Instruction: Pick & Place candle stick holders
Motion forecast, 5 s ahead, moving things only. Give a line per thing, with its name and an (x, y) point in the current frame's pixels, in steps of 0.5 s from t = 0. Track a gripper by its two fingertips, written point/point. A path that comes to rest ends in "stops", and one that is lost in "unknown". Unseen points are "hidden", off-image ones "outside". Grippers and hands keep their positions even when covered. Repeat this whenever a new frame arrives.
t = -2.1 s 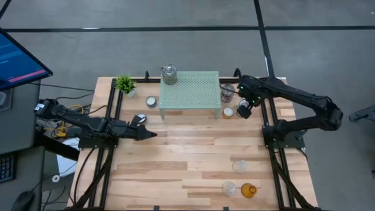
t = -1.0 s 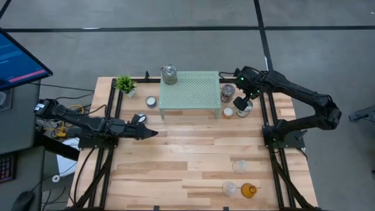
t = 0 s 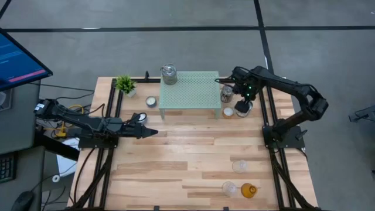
tin can with white label: (244, 108) (244, 108) (244, 108) (244, 108) (244, 108) (244, 108) (243, 107) (242, 107) (242, 107) (243, 102) (237, 90)
robot's right gripper: (242, 109)/(249, 98) (240, 107)/(247, 96) (241, 108)/(247, 98) (239, 113)/(246, 103) (241, 116)/(248, 107) (241, 116)/(247, 108) (239, 116)/(246, 107) (237, 114)/(243, 105) (238, 114)/(244, 105) (239, 112)/(246, 103) (236, 94)/(243, 85)

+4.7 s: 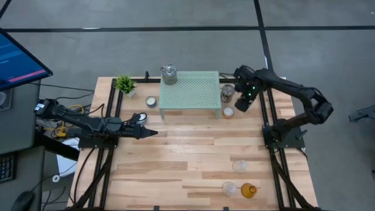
tin can with white label: (244, 98) (232, 84) (207, 77) (195, 79) (195, 80) (194, 80) (194, 80) (194, 79) (193, 78) stops
robot's right gripper: (240, 107)/(247, 98) (230, 88)/(236, 79) (206, 81)/(210, 70) (195, 85)/(199, 73) (193, 86)/(197, 73) (192, 79)/(197, 65) (202, 78)/(203, 74) (199, 86)/(199, 86) (195, 85)/(195, 85) (194, 84)/(194, 84) (200, 78)/(200, 78)

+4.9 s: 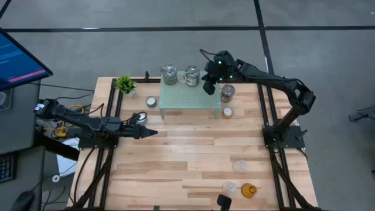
robot's right gripper: (201, 79)/(201, 79) (198, 78)/(198, 78) (232, 84)/(234, 79) (231, 92)/(235, 81) (233, 91)/(238, 80) (228, 87)/(234, 75) (224, 89)/(230, 80) (226, 92)/(231, 85) (227, 91)/(230, 86) (228, 89)/(230, 86) (230, 85)/(233, 82)

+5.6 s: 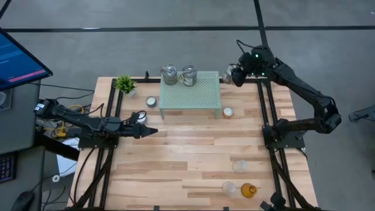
tin can with reddish label: (230, 74) (218, 73) (209, 76) stops
robot's right gripper: (232, 69)/(235, 66) (221, 67)/(224, 62) (209, 70)/(211, 66) (209, 71)/(212, 65) (217, 63)/(223, 52) (247, 93)/(256, 85) (238, 115)/(246, 107) (234, 121)/(241, 112) (230, 118)/(237, 109) (239, 147)/(246, 138) (241, 166)/(248, 156)

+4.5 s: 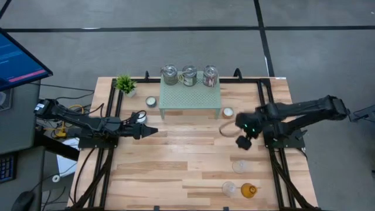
clear glass candlestick holder: (240, 166) (240, 166) hidden hidden hidden hidden (234, 128) (232, 117) (225, 97) (215, 89) (212, 89)
robot's right gripper: (239, 147)/(246, 138) (241, 166)/(248, 156) (240, 171)/(247, 159) (240, 169)/(244, 161) (240, 163)/(242, 158) (235, 151)/(237, 146) (235, 140)/(237, 135) (235, 120)/(237, 115) (227, 97)/(229, 92) (217, 91)/(218, 85) (214, 91)/(216, 86)

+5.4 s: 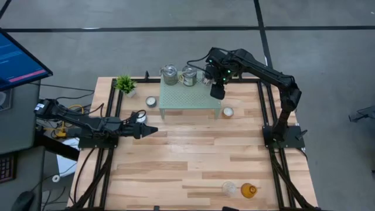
robot's right gripper: (213, 91)/(214, 84) (210, 89)/(212, 82) (215, 85)/(218, 77) (242, 102)/(247, 94) (247, 147)/(250, 140) (257, 183)/(259, 172) (255, 209)/(261, 201) (248, 207)/(256, 201) (245, 188)/(254, 183) (239, 179)/(247, 175) (249, 206)/(257, 200)

